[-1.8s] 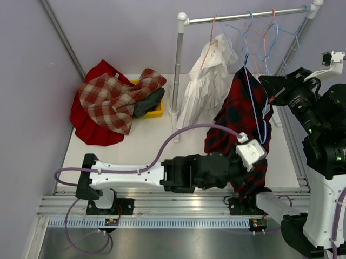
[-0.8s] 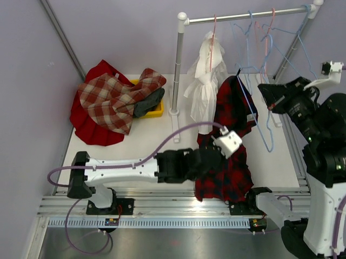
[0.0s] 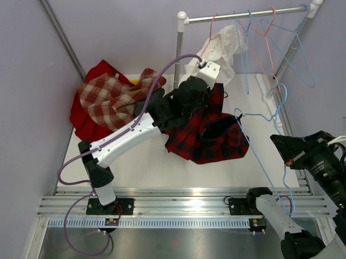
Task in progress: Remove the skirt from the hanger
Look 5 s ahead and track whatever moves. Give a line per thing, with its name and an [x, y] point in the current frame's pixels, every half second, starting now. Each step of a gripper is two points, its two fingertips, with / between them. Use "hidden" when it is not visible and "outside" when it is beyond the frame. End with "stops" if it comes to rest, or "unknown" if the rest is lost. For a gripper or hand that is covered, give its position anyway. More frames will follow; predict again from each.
red and black plaid skirt: [208, 129] [207, 146] [182, 146] [133, 134] [105, 127] [102, 104] [112, 77] [124, 94] [121, 91] stops
blue wire hanger: [267, 151] [251, 146] [240, 152] [232, 156] [232, 151] [240, 149] [248, 136] [260, 97] [249, 64] [231, 51] [233, 55]
white ruffled skirt: [215, 64] [208, 77] [207, 79] [209, 78] [209, 80] stops
robot's left gripper: [205, 89]/[205, 89] [180, 123]/[180, 123] [133, 111]/[134, 112] [65, 81]/[66, 81] [42, 79]/[42, 79] [64, 40]/[65, 40] [84, 7]/[85, 7] [106, 80]/[122, 74] [86, 87]/[106, 79] [93, 116]/[112, 110] [97, 120]/[116, 114]
robot's right gripper: [274, 134]/[274, 134] [250, 110]/[250, 110] [238, 149]/[238, 149] [237, 146]/[237, 146] [239, 140]/[239, 140] [243, 140]/[243, 140] [246, 135]/[246, 135] [277, 89]/[277, 89] [250, 57]/[250, 57] [229, 43]/[229, 43] [232, 54]/[243, 56]

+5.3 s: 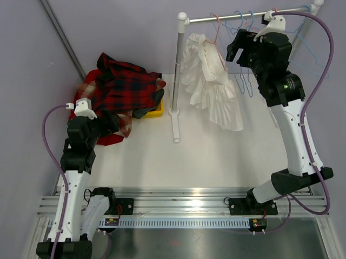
blue wire hanger: [238, 54] [242, 53] [241, 53] [240, 53] [238, 53] [237, 52] [239, 51] [239, 49] [237, 48] [235, 47] [232, 46]
white ruffled skirt: [211, 82] [211, 80] [212, 77] [214, 80] [221, 96] [224, 98] [227, 103] [228, 106] [221, 119] [211, 127] [204, 132]
pink wire hanger: [214, 46] [214, 46] [219, 41] [225, 45] [234, 65] [245, 76] [250, 82] [251, 86] [248, 90] [247, 98] [248, 99]
robot's left gripper: [98, 123]/[117, 118] [97, 123]/[116, 118] [97, 123]/[116, 118] [97, 116]/[117, 111] [146, 97]/[166, 106] [196, 126]/[214, 141] [232, 147]/[248, 167] [236, 141]/[236, 141] [225, 181]/[225, 181] [213, 187]/[214, 187] [195, 112]/[195, 112]
robot's right gripper: [229, 47]/[250, 51] [209, 52]/[226, 53] [214, 57]/[214, 57] [223, 43]/[223, 43] [230, 71]/[230, 71] [238, 75]/[238, 75] [241, 81]/[241, 81] [245, 83]/[245, 83] [240, 94]/[240, 94] [244, 86]/[244, 86] [247, 113]/[247, 113]

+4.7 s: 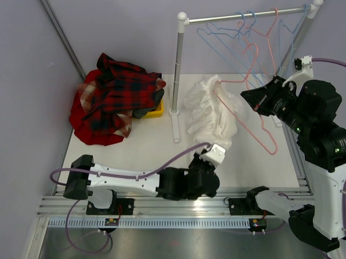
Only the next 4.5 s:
blue wire hanger: [234, 46] [231, 45] [229, 40] [225, 39] [227, 44] [225, 44] [230, 45] [227, 46] [225, 45] [223, 45]
white ruffled skirt: [212, 116] [197, 148] [146, 130] [132, 97] [138, 76] [123, 86] stops
pink wire hanger: [247, 100] [249, 98] [227, 65] [217, 47] [220, 38] [217, 41] [221, 45] [216, 47] stops
white and silver clothes rack: [241, 67] [241, 67] [238, 63] [236, 60] stops
robot's left gripper: [207, 153]/[207, 153] [182, 117]/[182, 117] [128, 88]/[128, 88] [116, 36]/[117, 36] [85, 7]/[85, 7] [91, 59]/[108, 54] [82, 59]/[102, 52] [96, 112]/[115, 108] [104, 134]/[122, 131] [104, 134]/[122, 132]
robot's right gripper: [244, 93]/[244, 93] [250, 99]/[250, 99] [221, 54]/[221, 54] [214, 48]/[214, 48] [225, 24]/[225, 24] [217, 36]/[217, 36] [209, 44]/[226, 52] [240, 82]/[258, 87] [243, 133]/[260, 136] [244, 134]/[261, 137]

